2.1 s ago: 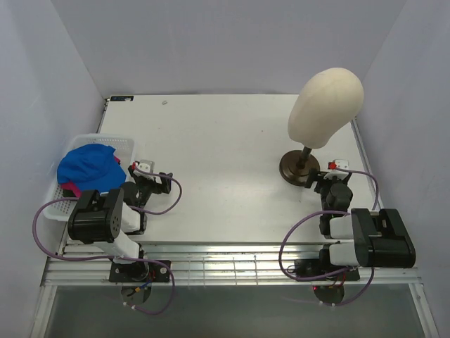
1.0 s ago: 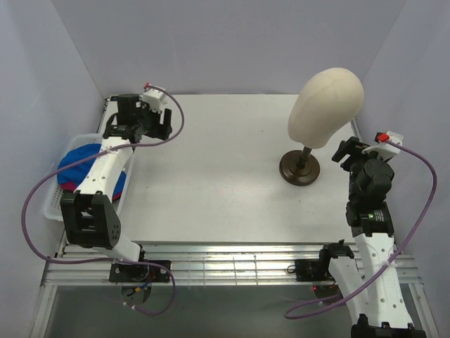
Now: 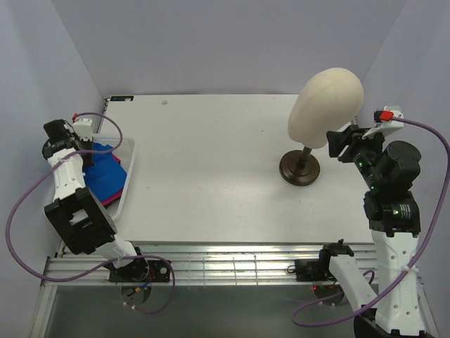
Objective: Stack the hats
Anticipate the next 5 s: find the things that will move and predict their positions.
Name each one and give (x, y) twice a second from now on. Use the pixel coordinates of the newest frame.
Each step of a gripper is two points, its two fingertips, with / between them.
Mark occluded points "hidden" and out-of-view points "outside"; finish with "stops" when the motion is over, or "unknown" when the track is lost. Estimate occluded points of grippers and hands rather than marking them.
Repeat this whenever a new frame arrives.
blue baseball cap: (95, 173) (88, 149) (108, 110) (171, 114) (175, 121) (176, 121) (176, 125) (201, 138) (226, 129) (258, 104) (314, 82)
robot's left gripper: (89, 163)/(89, 163) (76, 134)/(76, 134) (104, 89)/(104, 89) (159, 95)/(159, 95) (169, 102)/(169, 102) (170, 102)/(170, 102) (170, 106)/(170, 106) (149, 98)/(165, 103) (165, 118)/(168, 119) (212, 143)/(214, 144) (203, 132)/(205, 134)
robot's right gripper: (328, 131)/(343, 131) (326, 115)/(342, 113) (248, 98)/(262, 80) (198, 166)/(205, 141) (188, 157)/(192, 137) (183, 149)/(185, 132) (188, 127)/(188, 127) (205, 122)/(205, 122) (236, 129)/(236, 129) (243, 103)/(243, 103) (308, 23)/(308, 23)

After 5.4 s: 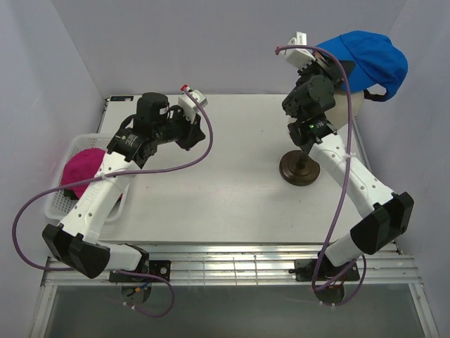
blue baseball cap: (362, 63) (337, 77) (327, 87) (323, 93) (322, 95) stops
pink baseball cap: (91, 175) (91, 175) (91, 175) (91, 175) (91, 175) (91, 175) (91, 175) (93, 175) (96, 177) (96, 177) (93, 162)
robot's left gripper: (203, 133)/(205, 136) (202, 134)/(205, 136) (202, 138)/(204, 140) (202, 142)/(204, 144) (201, 142)/(204, 144) (202, 143)/(204, 145) (189, 139)/(192, 141) (165, 135)/(172, 138) (76, 155)/(91, 154) (92, 160)/(93, 160) (88, 151)/(88, 151)
robot's right gripper: (352, 62)/(352, 62) (328, 79)/(328, 79) (312, 96)/(312, 96) (307, 104)/(307, 104) (299, 106)/(313, 95) (266, 114)/(279, 95) (262, 135)/(287, 110) (279, 144)/(307, 125) (244, 150)/(265, 126) (237, 153)/(257, 129) (236, 153)/(256, 129)

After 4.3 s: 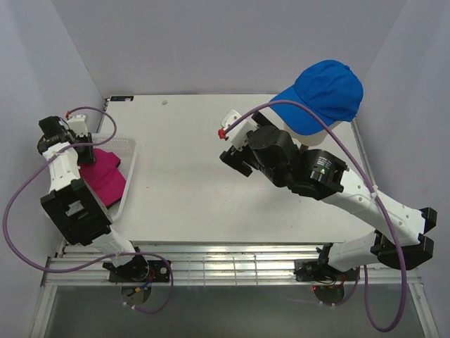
pink baseball cap: (96, 177) (96, 177) (88, 132) (114, 129) (140, 126) (162, 123) (167, 121) (169, 106) (230, 66) (267, 61) (294, 66)
robot's left gripper: (89, 160)/(95, 159) (92, 159)/(92, 159) (76, 115)/(76, 115) (136, 101)/(136, 101) (150, 97)/(150, 97) (151, 98)/(151, 98) (151, 98)/(151, 98) (130, 94)/(149, 95) (102, 71)/(130, 77) (108, 80)/(134, 84) (113, 84)/(138, 89)
robot's right gripper: (237, 153)/(257, 129) (237, 153)/(257, 129) (220, 154)/(237, 128) (202, 178)/(203, 156) (189, 165)/(188, 158) (183, 153)/(182, 148) (183, 146)/(183, 146) (182, 115)/(182, 115) (239, 77)/(239, 77) (331, 48)/(332, 48) (352, 77)/(352, 77)

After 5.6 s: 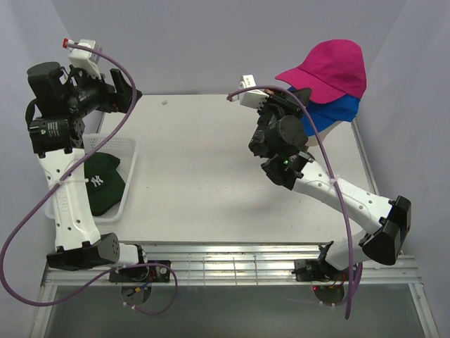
pink baseball cap: (328, 73) (326, 79) (325, 84) (324, 87) stops
robot's left gripper: (115, 87)/(140, 92) (117, 89)/(141, 94) (119, 91)/(143, 96) (121, 94)/(144, 98) (121, 94)/(144, 98) (122, 95)/(145, 100) (126, 97)/(147, 101) (198, 111)/(208, 115) (237, 131)/(247, 144) (261, 153)/(268, 168) (277, 156)/(283, 173)
robot's right gripper: (308, 88)/(308, 88) (301, 102)/(301, 102) (305, 104)/(305, 104) (302, 109)/(302, 108) (282, 114)/(291, 102) (226, 93)/(241, 75) (332, 121)/(357, 108) (298, 159)/(313, 143) (316, 143)/(332, 128) (316, 142)/(329, 127) (318, 133)/(335, 118)

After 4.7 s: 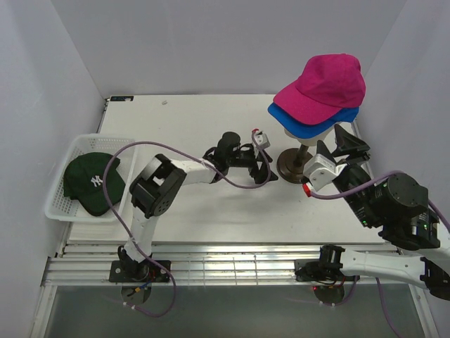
robot's left gripper: (272, 161)/(277, 177) (289, 143)/(296, 160) (300, 149)/(307, 164) (306, 151)/(310, 158) stops
robot's right gripper: (317, 139)/(332, 124) (315, 129)/(332, 115) (319, 129)/(336, 115) (326, 129)/(341, 116) (327, 142)/(337, 130) (300, 141)/(308, 124) (314, 135)/(328, 119) (316, 129)/(327, 114) (318, 125)/(324, 115) (323, 123)/(325, 121) (322, 129)/(323, 128)

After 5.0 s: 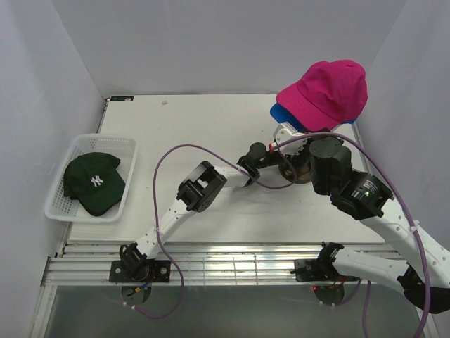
robot's right gripper: (322, 131)/(323, 129) (314, 141)/(320, 132) (291, 134)/(310, 111) (309, 77)/(335, 65) (313, 83)/(339, 74) (314, 74)/(345, 64) (382, 63)/(401, 65) (377, 87)/(389, 91) (363, 108)/(373, 112) (386, 95)/(400, 102) (389, 92)/(411, 101)

